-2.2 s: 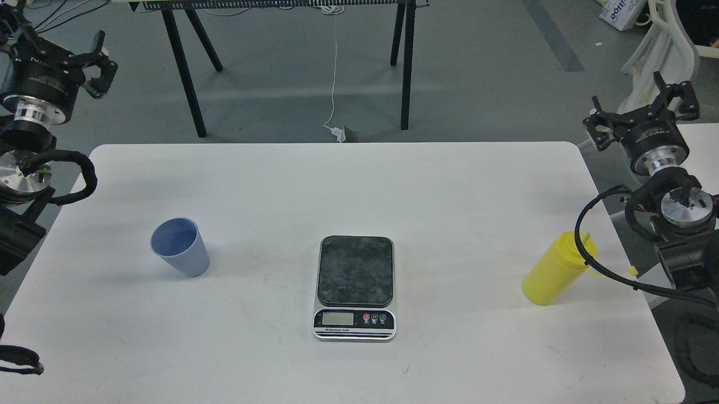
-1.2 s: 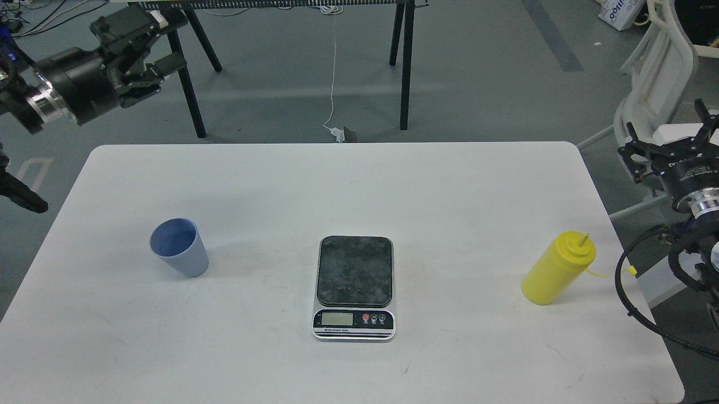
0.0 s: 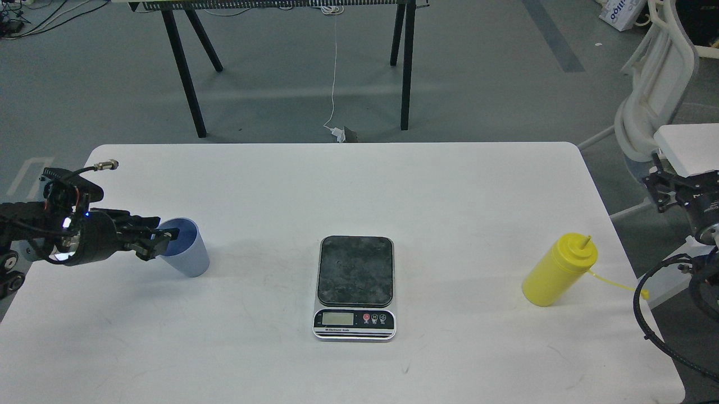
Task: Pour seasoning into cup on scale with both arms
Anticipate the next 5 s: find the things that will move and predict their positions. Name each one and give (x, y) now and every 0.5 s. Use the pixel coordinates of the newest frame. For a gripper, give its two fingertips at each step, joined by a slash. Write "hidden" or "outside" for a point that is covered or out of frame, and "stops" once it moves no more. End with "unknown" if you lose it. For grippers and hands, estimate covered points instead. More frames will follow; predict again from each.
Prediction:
blue plastic cup: (181, 247) (185, 244) (270, 201) (362, 242) (357, 258) (354, 254) stops
robot's left gripper: (177, 222)/(167, 216) (174, 218)/(172, 218) (271, 157)/(269, 155) (362, 220)/(360, 217) (358, 233)/(354, 226) (361, 240)/(341, 206) outside/(327, 31) outside outside/(185, 7) outside/(182, 17) outside/(150, 9)
robot's right gripper: outside/(667, 154) outside/(670, 157) outside/(692, 163) outside outside outside outside outside/(713, 263) (671, 310)/(614, 325) (579, 303)/(530, 313) (586, 280)/(537, 287)

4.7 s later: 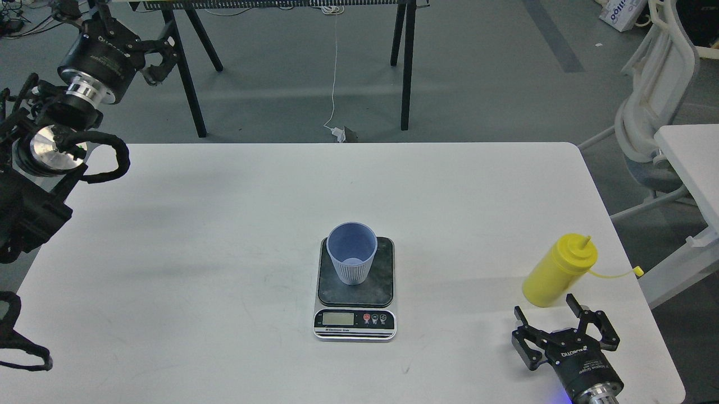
yellow squeeze bottle: (558, 269) (559, 268) (565, 239) (491, 164) (417, 88) (339, 147) (327, 176) (359, 152) (435, 112) (523, 143) (593, 190)
robot's left gripper: outside/(165, 13) outside/(150, 11) outside/(145, 10) outside/(134, 2) outside/(146, 32) (83, 23)/(142, 58) (78, 22)/(138, 58) (79, 17)/(139, 53) (75, 11)/(136, 49) (70, 19)/(130, 57) (74, 29)/(132, 66)
robot's right gripper: (575, 296)/(526, 306) (591, 270)/(544, 276) (574, 234)/(551, 237) (645, 51)/(613, 68) (404, 50)/(406, 67) (305, 178)/(319, 170) (314, 184)/(326, 171) (327, 176)/(340, 164) (438, 51)/(441, 65) (551, 80)/(534, 99) (602, 184)/(580, 191)

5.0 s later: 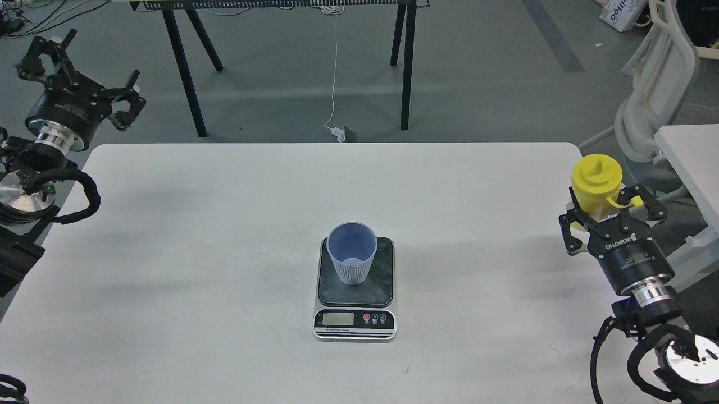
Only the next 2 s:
yellow squeeze bottle: (593, 194) (564, 249) (567, 269) (579, 282) (594, 283)
robot's left gripper: (72, 29)/(130, 66) (44, 5)/(106, 48) (42, 4)/(105, 48) (39, 3)/(103, 47) (51, 2)/(113, 45)
robot's right gripper: (599, 189)/(577, 196) (576, 234)/(548, 239) (588, 245)/(544, 253) (606, 284)/(555, 293) (657, 294)/(602, 309)

